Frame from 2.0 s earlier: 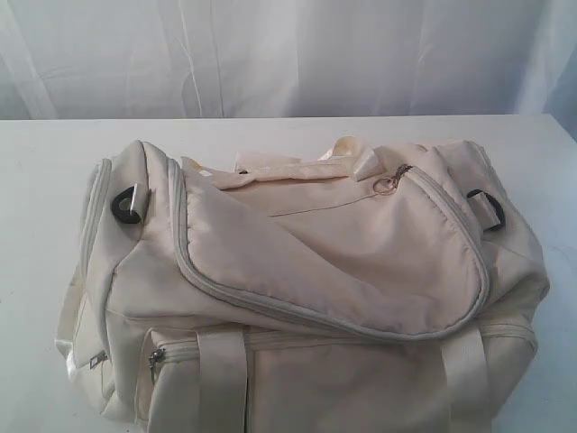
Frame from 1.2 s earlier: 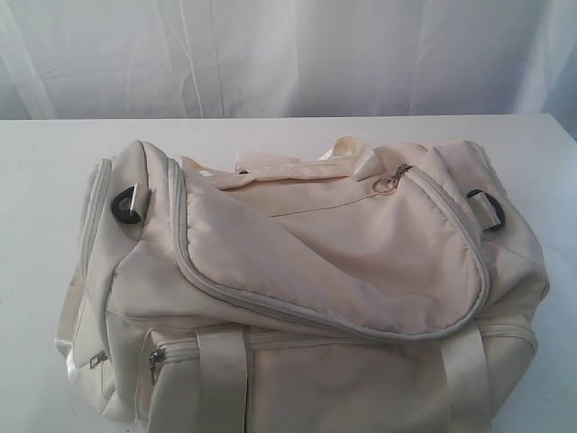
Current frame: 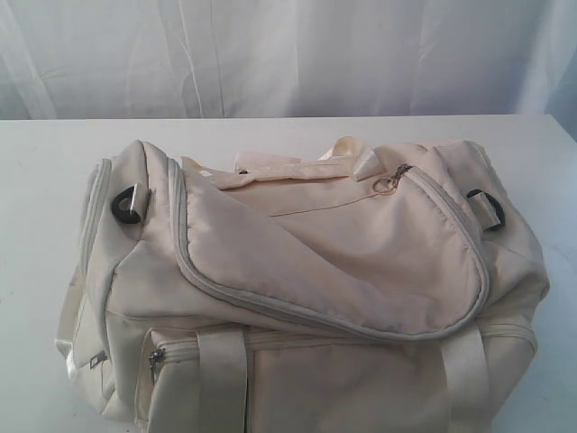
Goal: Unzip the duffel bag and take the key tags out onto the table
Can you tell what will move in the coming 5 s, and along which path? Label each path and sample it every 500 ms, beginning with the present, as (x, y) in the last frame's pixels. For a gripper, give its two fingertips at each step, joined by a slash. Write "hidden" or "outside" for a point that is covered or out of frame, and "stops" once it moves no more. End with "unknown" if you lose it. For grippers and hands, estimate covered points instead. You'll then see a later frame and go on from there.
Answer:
robot's left gripper: outside outside (28, 184)/(33, 185) (161, 242)/(163, 246) (173, 275)/(175, 278) (181, 282)/(183, 285) (181, 282)/(183, 285) (183, 281)/(185, 284) (209, 212)/(211, 215) (256, 165)/(258, 167) (284, 180)/(286, 182)
robot's right gripper: outside outside outside (424, 111)/(424, 111) (350, 172)/(371, 148) (369, 196)/(388, 163) (373, 201)/(384, 181) (385, 142)/(402, 121) (419, 137)/(442, 118) (443, 181)/(467, 163) (490, 227)/(517, 207)

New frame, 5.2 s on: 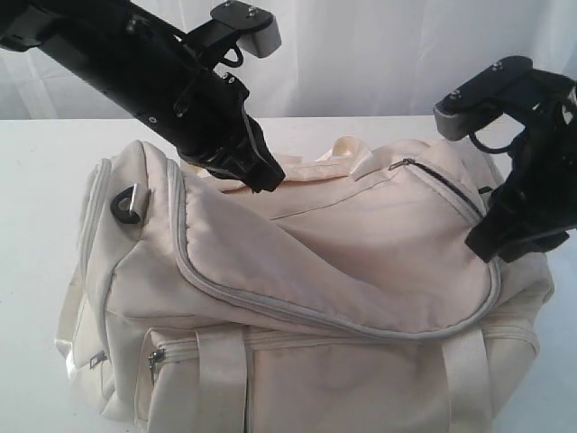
robot's left gripper: (285, 185)/(287, 187) (251, 190)/(253, 192) (149, 225)/(151, 228) (171, 276)/(173, 280) (217, 272)/(219, 275) (352, 303)/(354, 306) (483, 373)/(487, 378) (361, 300)/(364, 305) (470, 348)/(474, 353) (457, 323)/(521, 394) (438, 294)/(495, 359)
robot's right gripper: (501, 258)/(529, 238) (502, 342)/(530, 322) (422, 378)/(445, 359) (422, 380)/(445, 360) (398, 325)/(450, 287) (455, 223)/(529, 193) (437, 270)/(502, 241) (451, 268)/(455, 266) (432, 233)/(436, 231) stops

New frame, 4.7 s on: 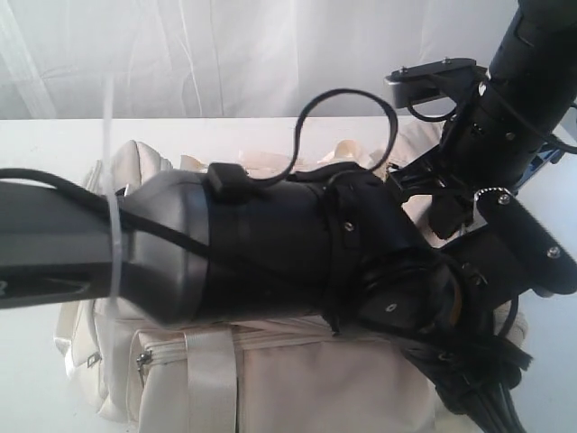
robot's left gripper: (457, 325)/(516, 396) (436, 286)/(482, 337) (444, 314)/(448, 318) (424, 326)/(429, 330) (447, 323)/(469, 360) (394, 288)/(419, 327) (417, 258)/(452, 307) (417, 213)/(475, 275) (427, 247)/(476, 289) (439, 267)/(460, 288) (417, 241)/(426, 250)
robot's right gripper: (432, 233)/(436, 232) (429, 228)/(433, 227) (432, 229)/(437, 230) (426, 230)/(430, 231) (430, 207)/(435, 208) (453, 202)/(458, 203) (461, 201)/(466, 202) (460, 199)/(465, 200) (461, 199)/(465, 200) (460, 202)/(464, 202) (456, 202)/(461, 203)

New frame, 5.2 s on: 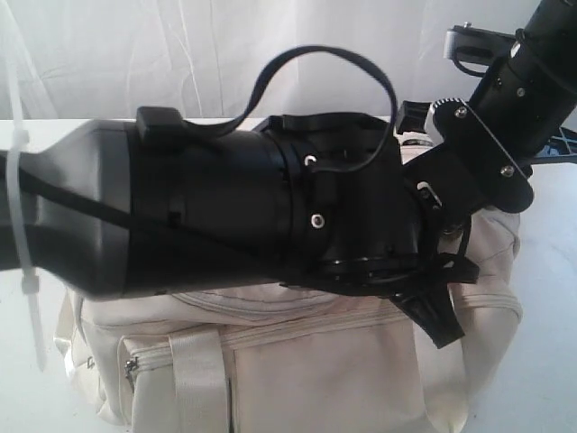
robot's left gripper: (405, 242)/(413, 251) (392, 247)/(399, 257) (364, 269)/(394, 311) (441, 285)/(477, 328) (413, 239)/(481, 283) (417, 230)/(489, 263) (445, 248)/(461, 255) (427, 289)/(433, 294) (374, 302)/(380, 308) (282, 312)/(286, 318) (219, 281)/(223, 288)
robot's right gripper: (451, 203)/(456, 204) (445, 203)/(449, 204) (463, 200)/(467, 201) (463, 200)/(468, 201) (462, 199)/(467, 200) (460, 194)/(464, 194) (461, 194)/(466, 195) (463, 201)/(468, 202) (464, 201)/(469, 202) (467, 199)/(472, 200) (470, 200)/(474, 200)

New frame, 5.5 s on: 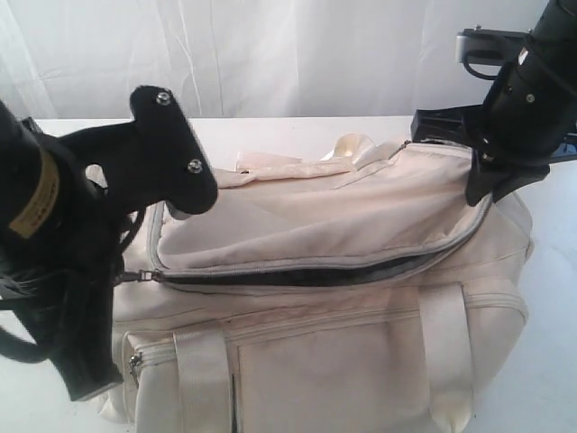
robot's left gripper: (113, 275)/(116, 282) (111, 276)/(114, 283) (144, 280)/(147, 287) (155, 276)/(159, 283) (161, 280)/(164, 287) (161, 281)/(165, 288) (149, 261)/(153, 267) (143, 179)/(148, 184) (150, 139)/(155, 143) (157, 120)/(162, 123) (79, 100)/(129, 133)
robot's right gripper: (471, 201)/(476, 202) (474, 201)/(478, 201) (455, 179)/(509, 170) (365, 160)/(394, 133) (322, 316)/(328, 261) (252, 320)/(259, 246) (246, 317)/(247, 312) (247, 324)/(247, 318) (251, 331)/(251, 326) (255, 330)/(256, 325) (255, 384)/(264, 318)

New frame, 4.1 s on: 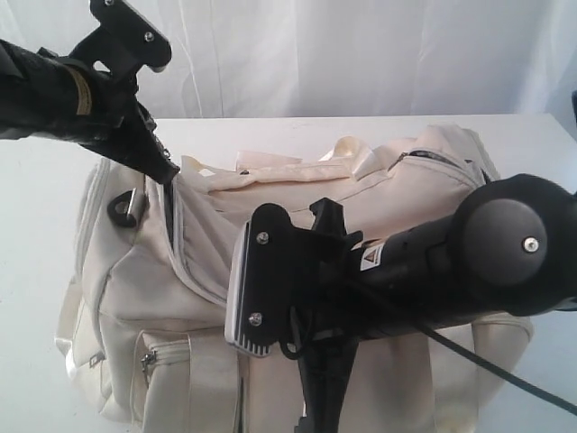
robot's left gripper: (155, 126)/(159, 129) (155, 117)/(160, 121) (56, 82)/(110, 115) (22, 214)/(26, 216) outside outside/(2, 310) outside/(2, 308) (0, 306)/(4, 309) (0, 306)/(4, 309) (4, 308)/(7, 310) (7, 309)/(11, 311)
robot's right gripper: (255, 334)/(256, 329) (255, 329)/(256, 324) (250, 371)/(267, 289) (238, 308)/(268, 246) (237, 332)/(262, 284) (249, 302)/(252, 297) (254, 299)/(257, 295) (269, 309)/(275, 290) (275, 287)/(281, 268) (279, 171)/(280, 169) (251, 93)/(252, 91)

